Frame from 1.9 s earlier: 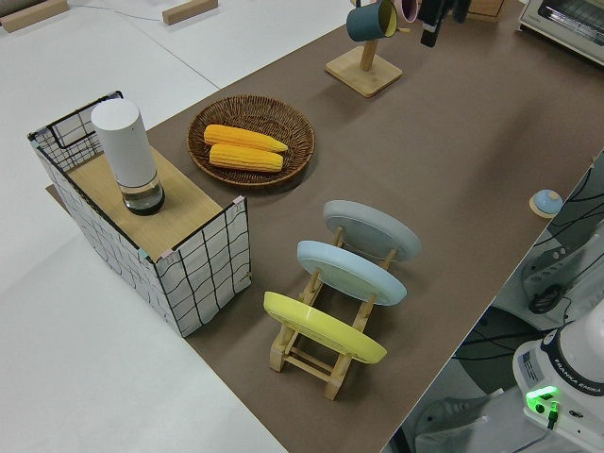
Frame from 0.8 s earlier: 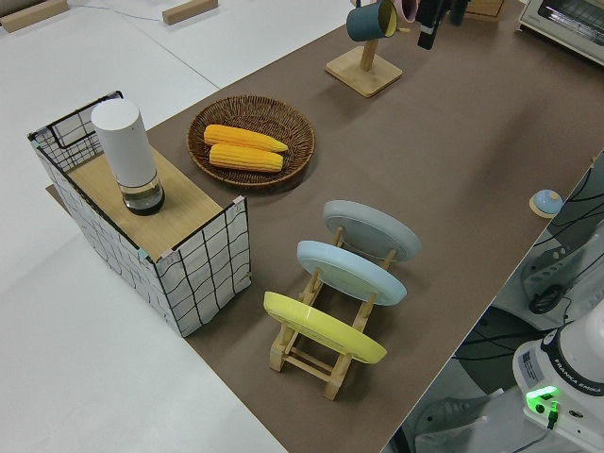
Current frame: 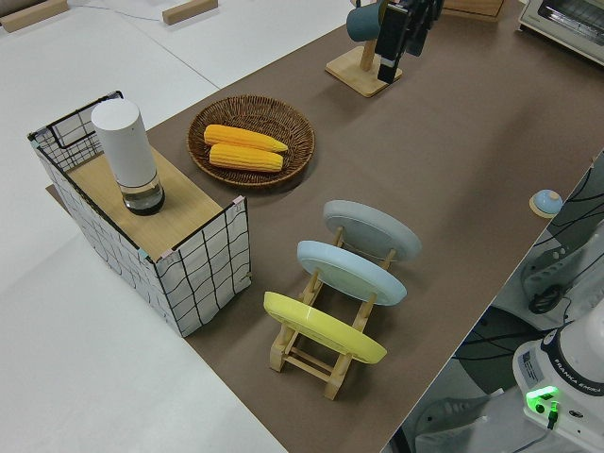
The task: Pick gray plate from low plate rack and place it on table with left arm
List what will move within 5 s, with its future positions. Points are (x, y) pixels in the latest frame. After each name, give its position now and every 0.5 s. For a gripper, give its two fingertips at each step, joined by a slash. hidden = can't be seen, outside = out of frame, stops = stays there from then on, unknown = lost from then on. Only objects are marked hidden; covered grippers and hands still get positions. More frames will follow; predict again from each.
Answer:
gray plate: (372, 231) (372, 231) (372, 231) (372, 231) (372, 231) (372, 231) (372, 231) (372, 231) (375, 229) (378, 225) (385, 204)
robot's left gripper: (410, 56)/(385, 81) (399, 91)/(373, 119) (397, 122)/(371, 150) (388, 152)/(364, 180) (379, 176)/(355, 204) (377, 196)/(354, 225) (377, 208)/(355, 237) (373, 219)/(358, 239) (368, 227)/(365, 230) (372, 225)/(369, 228) (378, 203)/(375, 206)

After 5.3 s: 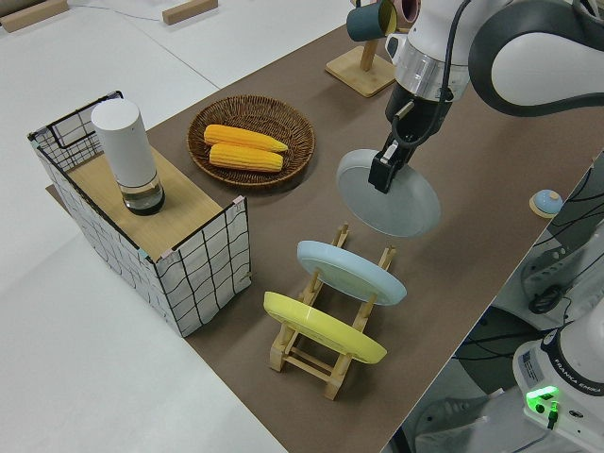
gray plate: (389, 193) (406, 166) (422, 143) (434, 145) (447, 147) (456, 151) (454, 165) (451, 178) (448, 183) (445, 187) (441, 193)
robot's left gripper: (382, 189)/(380, 192) (395, 166)/(392, 169) (415, 139)/(413, 143) (433, 121)/(431, 125) (441, 136)/(439, 140) (445, 154)/(442, 158) (441, 169)/(439, 172) (440, 181)/(437, 184) (436, 189)/(434, 192) (436, 190)/(433, 193) (443, 176)/(421, 200)

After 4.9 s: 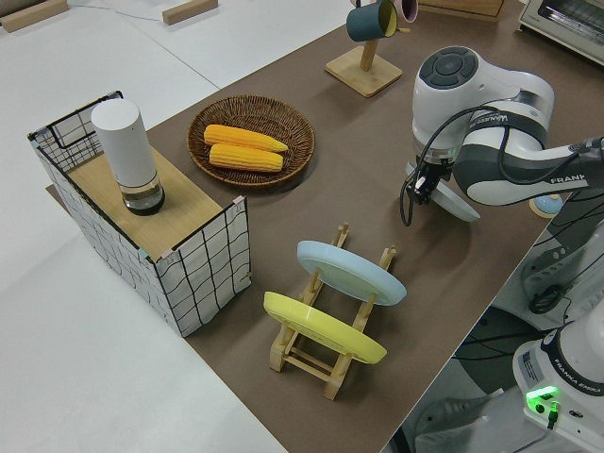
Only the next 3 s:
gray plate: (443, 192) (433, 202) stops
robot's left gripper: (442, 179)/(423, 200) (438, 159)/(409, 189) (430, 135)/(401, 165) (433, 100)/(405, 131) (443, 63)/(412, 93) (440, 65)/(408, 91) (443, 68)/(411, 89)

